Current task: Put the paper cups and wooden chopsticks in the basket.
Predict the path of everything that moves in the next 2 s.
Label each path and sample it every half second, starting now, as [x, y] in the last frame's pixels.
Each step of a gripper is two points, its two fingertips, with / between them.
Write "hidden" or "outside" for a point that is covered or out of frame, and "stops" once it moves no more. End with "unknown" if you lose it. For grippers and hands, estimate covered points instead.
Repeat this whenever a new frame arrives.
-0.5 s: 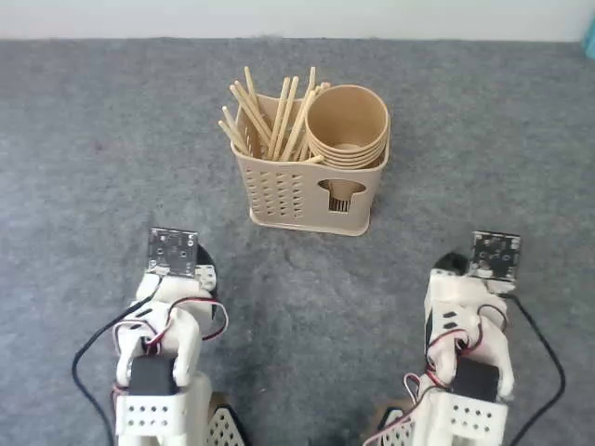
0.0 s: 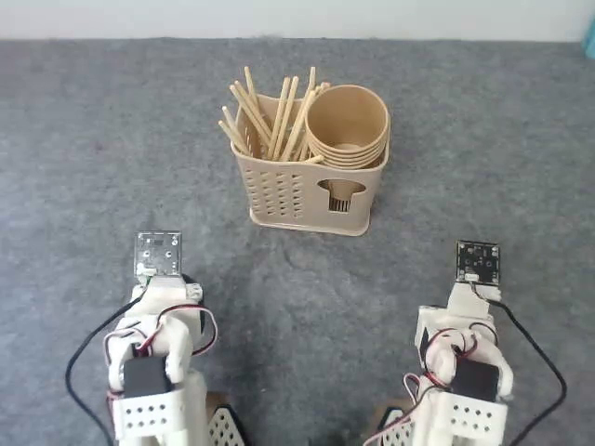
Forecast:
left gripper: [185, 282]/[178, 282] [187, 296]/[179, 296] stops

